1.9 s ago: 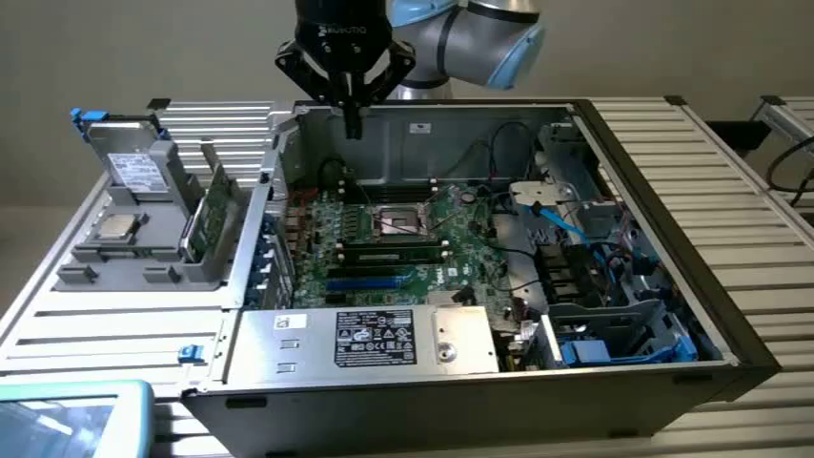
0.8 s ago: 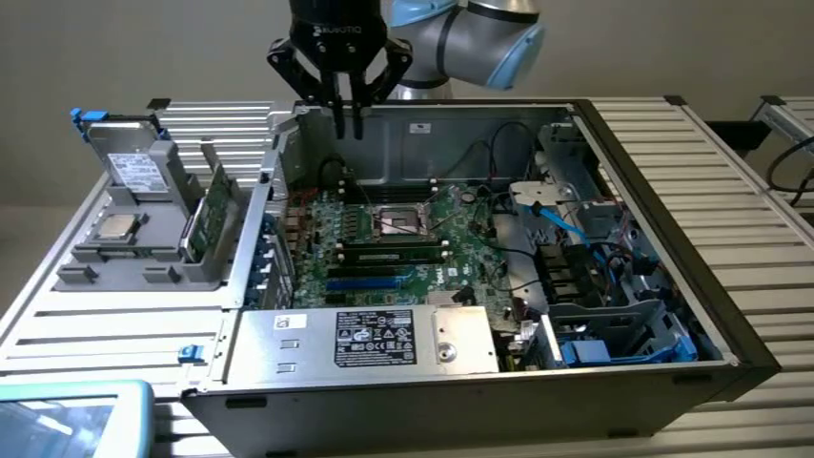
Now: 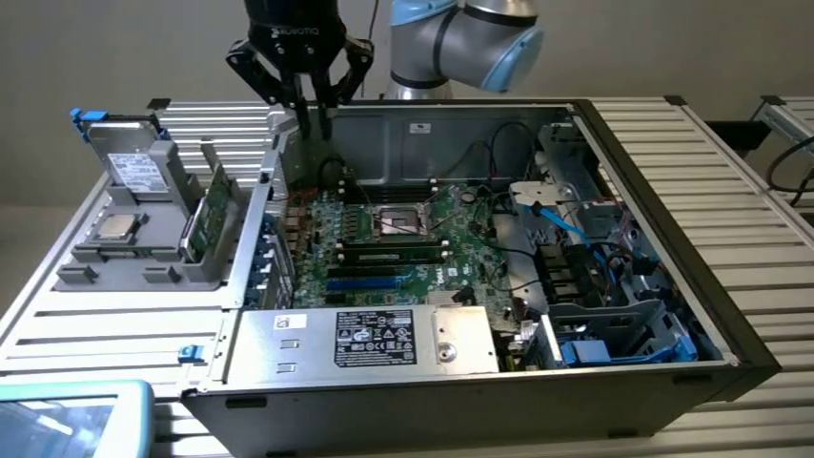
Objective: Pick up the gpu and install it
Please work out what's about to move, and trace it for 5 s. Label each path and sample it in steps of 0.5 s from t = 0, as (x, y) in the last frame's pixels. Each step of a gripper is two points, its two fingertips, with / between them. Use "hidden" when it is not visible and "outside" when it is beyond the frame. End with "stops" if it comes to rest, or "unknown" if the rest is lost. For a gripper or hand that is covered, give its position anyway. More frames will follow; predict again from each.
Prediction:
gripper: (324, 133)/(307, 133) (307, 134)/(283, 134) (291, 134)/(259, 135) (274, 136)/(236, 137) (255, 138)/(218, 139) (239, 137)/(202, 138) (223, 136)/(186, 137) (203, 139)/(167, 139) (185, 143)/(149, 143) stops

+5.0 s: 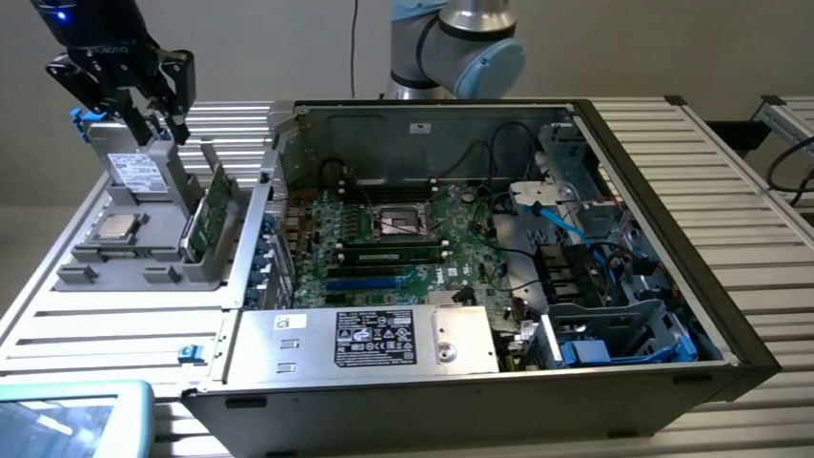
gripper: (182, 138)/(147, 139) (182, 138)/(147, 139) (182, 138)/(147, 139) (182, 138)/(147, 139) (182, 139)/(147, 140) (185, 145)/(150, 146) (187, 152)/(152, 152) (180, 157)/(146, 158) (187, 163)/(154, 164) (196, 169)/(163, 169) (200, 175)/(167, 175)

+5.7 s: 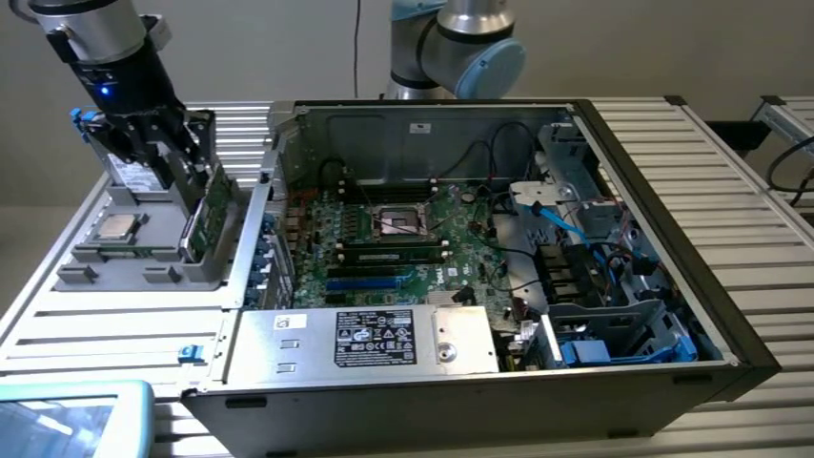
gripper: (202, 183)/(171, 183) (205, 188)/(173, 189) (207, 193)/(175, 194) (208, 199)/(177, 199) (210, 204)/(179, 204) (212, 208)/(182, 209) (213, 210)/(183, 211) (214, 211)/(184, 211) (212, 211)/(186, 211) (212, 211)/(189, 212) (207, 212)/(195, 212)

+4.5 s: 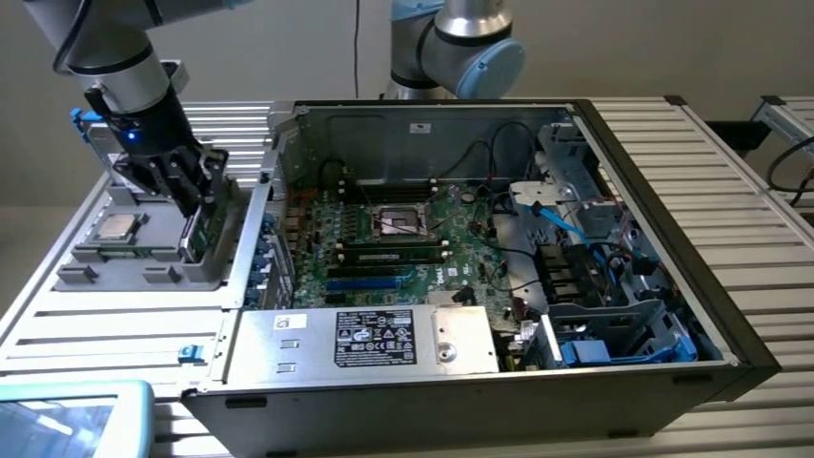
green graphics card: (207, 215) (207, 215) (206, 214) (203, 210) (198, 200) (192, 187) (186, 174) (179, 161) (173, 146) (165, 135) (158, 124)
gripper: (212, 211)/(189, 212) (207, 212)/(195, 212) (207, 212)/(195, 212) (204, 205)/(192, 206) (199, 193)/(186, 193) (193, 180)/(180, 180) (187, 166)/(173, 166) (180, 151)/(166, 151) (173, 136)/(158, 136) (166, 128)/(151, 128) (159, 119)/(143, 119)

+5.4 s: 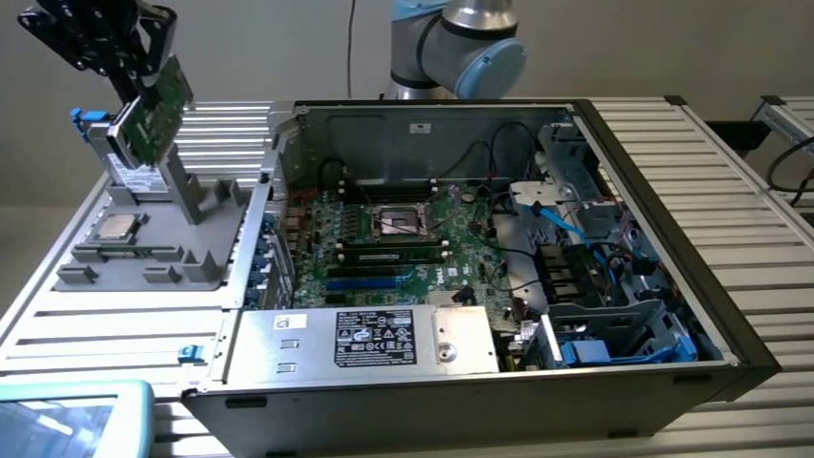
green graphics card: (151, 114) (141, 95) (132, 76) (122, 56) (111, 35) (102, 22) stops
gripper: (152, 104)/(136, 104) (143, 85)/(126, 84) (134, 64)/(116, 63) (123, 41)/(105, 41) (112, 16)/(93, 16) outside stops

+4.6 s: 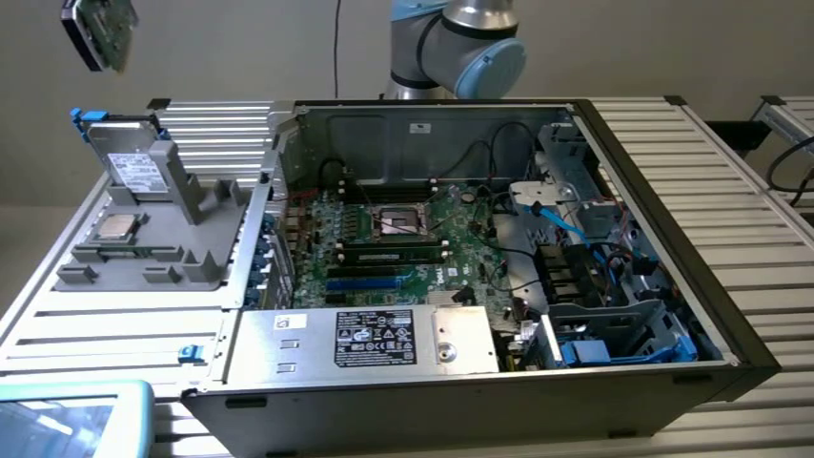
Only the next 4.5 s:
green graphics card: (100, 17) (100, 16) (100, 16) (99, 15) (97, 14) (94, 12) (92, 11) (89, 9) stops
gripper: outside outside/(80, 1) (102, 1)/(80, 3) (101, 1)/(79, 4) outside outside outside outside stops

